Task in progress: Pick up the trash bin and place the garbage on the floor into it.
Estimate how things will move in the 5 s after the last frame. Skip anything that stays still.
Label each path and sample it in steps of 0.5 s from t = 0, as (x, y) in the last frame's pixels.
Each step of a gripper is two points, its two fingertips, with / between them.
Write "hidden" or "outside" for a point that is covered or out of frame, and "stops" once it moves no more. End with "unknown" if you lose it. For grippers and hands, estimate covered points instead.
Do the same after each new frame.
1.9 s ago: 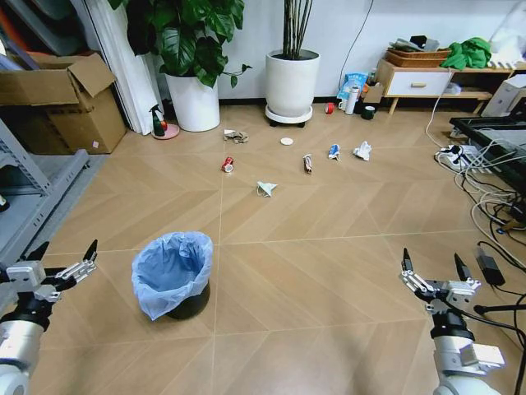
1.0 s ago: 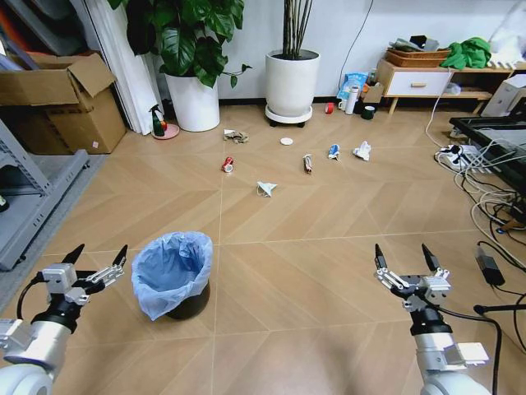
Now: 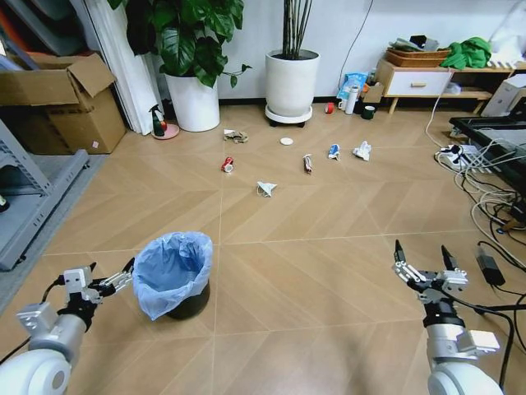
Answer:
trash bin with blue liner: (173, 275) (173, 275) (173, 275) (173, 275) (173, 275) (173, 275) (175, 276) (172, 272) (154, 270) (148, 271) (148, 270)
robot's left gripper: (99, 266)/(133, 261) (125, 267)/(153, 262) (139, 260)/(162, 255) (123, 262)/(150, 256) (135, 263)/(161, 258) (140, 260)/(159, 256) (146, 264)/(150, 263) (147, 264)/(148, 264) (110, 253)/(110, 253) (112, 258)/(112, 258) (110, 258)/(110, 258)
robot's right gripper: (439, 247)/(400, 243) (435, 255)/(395, 251) (439, 259)/(398, 255) (434, 259)/(394, 255) (436, 259)/(395, 255) (435, 259)/(394, 255) (433, 258)/(393, 254) (433, 256)/(392, 253) (425, 259)/(385, 257) (424, 263)/(385, 260) (427, 263)/(387, 260)

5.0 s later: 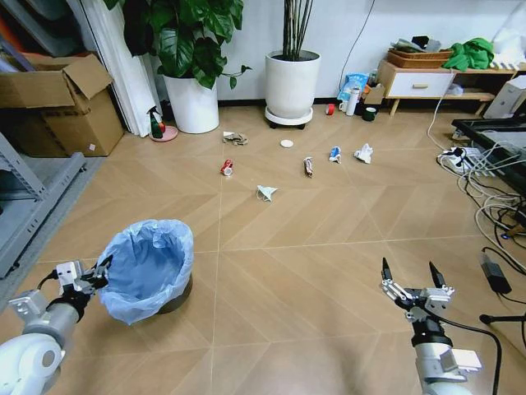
light blue face mask: (266, 193) (268, 197) (269, 207) (269, 218) (270, 228) (278, 243) (296, 259) (309, 285) (322, 311) (334, 337) (338, 349)
crushed red soda can: (227, 168) (228, 170) (227, 179) (226, 187) (224, 196) (230, 207) (242, 219) (249, 238) (256, 256) (262, 275) (264, 283)
crumpled brown paper: (235, 138) (237, 141) (236, 146) (235, 152) (234, 158) (238, 166) (250, 174) (255, 186) (261, 198) (266, 210) (268, 215)
robot's right gripper: (427, 263)/(387, 260) (427, 263)/(387, 260) (426, 263)/(386, 260) (426, 263)/(386, 260) (426, 263)/(386, 261) (427, 263)/(387, 260) (426, 262)/(387, 260) (425, 263)/(386, 260) (426, 262)/(387, 260) (422, 263)/(384, 261) (393, 287)/(360, 281)

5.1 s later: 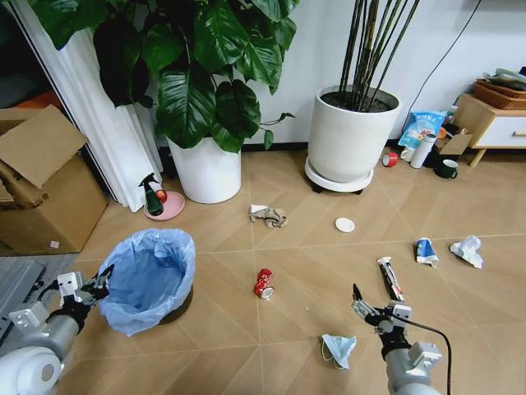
trash bin with blue liner: (149, 281) (138, 286) (141, 283) (143, 282) (145, 280) (162, 280) (187, 280) (196, 276) (193, 269) stops
light blue face mask: (339, 350) (339, 350) (339, 350) (341, 349) (343, 348) (333, 303) (313, 229) (260, 210) (184, 227) (207, 254) (210, 265)
robot's left gripper: (112, 268)/(112, 268) (100, 274)/(101, 274) (104, 271)/(104, 271) (107, 269)/(107, 269) (109, 268)/(109, 268) (119, 265)/(119, 265) (162, 257)/(162, 257) (173, 249)/(173, 249) (166, 248)/(166, 248) stops
robot's right gripper: (388, 292)/(357, 285) (372, 328)/(343, 330) (361, 338)/(333, 344) (354, 352)/(333, 357) (347, 357)/(340, 359) (349, 328)/(349, 328) (322, 230)/(322, 230) (252, 214)/(252, 214) (185, 243)/(185, 243) (202, 254)/(192, 262) (213, 255)/(189, 272)

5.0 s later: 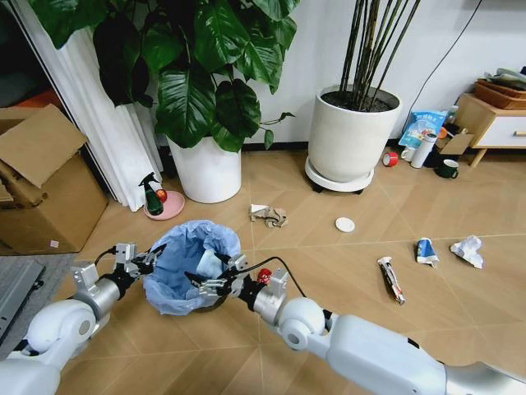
trash bin with blue liner: (192, 267) (188, 268) (174, 265) (175, 265) (176, 267) (176, 266) (174, 265) (173, 265) (175, 266) (177, 267) (181, 268)
light blue face mask: (210, 265) (197, 283) (186, 284) (187, 283) (188, 285) (188, 285) (186, 284) (185, 283) (187, 284) (189, 286) (192, 287)
crushed red soda can: (264, 284) (264, 284) (264, 284) (264, 284) (264, 284) (264, 284) (264, 284) (264, 283) (265, 276) (266, 270) (253, 244)
robot's left gripper: (164, 247)/(164, 247) (162, 250)/(163, 250) (142, 245)/(142, 245) (145, 245)/(145, 245) (145, 247)/(145, 247) (146, 247)/(146, 247) (144, 246)/(144, 246) (143, 245)/(143, 245) (144, 246)/(144, 246) (144, 246)/(144, 246) (153, 251)/(153, 251)
robot's right gripper: (213, 255)/(189, 272) (211, 244)/(184, 258) (287, 251)/(262, 256) (293, 281)/(269, 283) (278, 278)/(255, 279) (279, 279)/(257, 280) (278, 276)/(256, 277) (272, 279)/(252, 281) (265, 279)/(257, 280) (264, 279)/(264, 279) (261, 229)/(261, 229)

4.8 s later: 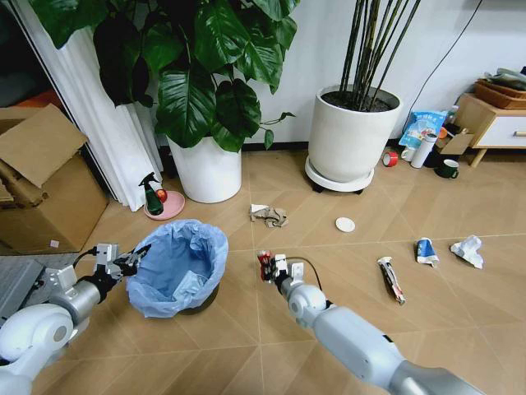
trash bin with blue liner: (178, 267) (184, 268) (188, 268) (187, 266) (179, 262) (168, 257) (163, 260) (159, 265) (160, 268) stops
light blue face mask: (190, 286) (195, 288) (199, 287) (198, 285) (190, 281) (179, 277) (175, 280) (172, 285) (173, 287) stops
crushed red soda can: (266, 266) (232, 212) (197, 206) (182, 250) (180, 274) (175, 275) (171, 278) (168, 284) (169, 286) stops
robot's left gripper: (148, 247)/(148, 247) (156, 251)/(156, 251) (160, 246)/(160, 246) (161, 244)/(161, 244) (157, 242)/(157, 242) (136, 238)/(136, 238) (130, 239)/(130, 239) (125, 250)/(125, 250) (126, 252)/(127, 252) stops
robot's right gripper: (264, 266)/(264, 266) (241, 199)/(241, 199) (183, 205)/(183, 205) (181, 220)/(169, 230) (194, 219)/(170, 237) (295, 209)/(271, 214) (362, 237)/(335, 238) (369, 251)/(342, 250) (368, 255)/(342, 254) stops

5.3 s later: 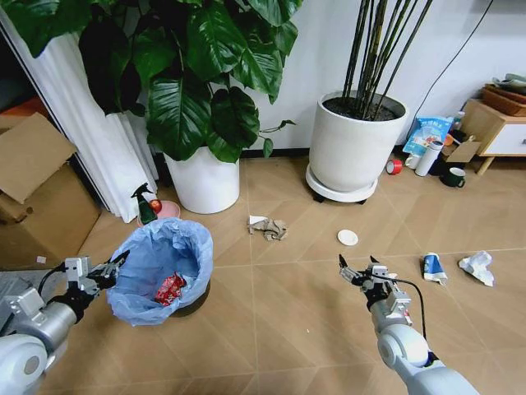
trash bin with blue liner: (161, 271) (161, 270) (161, 270) (164, 270) (167, 269) (168, 267) (165, 261) stops
light blue face mask: (174, 290) (174, 290) (174, 290) (177, 289) (179, 289) (179, 286) (177, 281) stops
crushed red soda can: (170, 289) (170, 289) (170, 288) (172, 288) (174, 288) (174, 285) (172, 280) stops
crumpled brown paper: (267, 228) (255, 235) (248, 245) (249, 252) (249, 260) (250, 264) (250, 264) (250, 264) (249, 263) (252, 261) (257, 258)
robot's left gripper: (127, 254)/(127, 254) (127, 253)/(127, 253) (127, 253)/(127, 253) (129, 253)/(129, 253) (134, 248)/(134, 248) (135, 250)/(135, 250) (131, 243)/(131, 243) (136, 243)/(136, 243) (136, 243)/(136, 243) (136, 244)/(137, 244) (132, 243)/(132, 243)
robot's right gripper: (368, 256)/(342, 255) (367, 256)/(340, 256) (367, 257)/(340, 257) (365, 256)/(338, 256) (328, 260)/(305, 268) (281, 256)/(261, 268) (270, 255)/(254, 271) (266, 257)/(250, 272) (267, 264)/(259, 271) (263, 267)/(263, 267) (275, 246)/(275, 246)

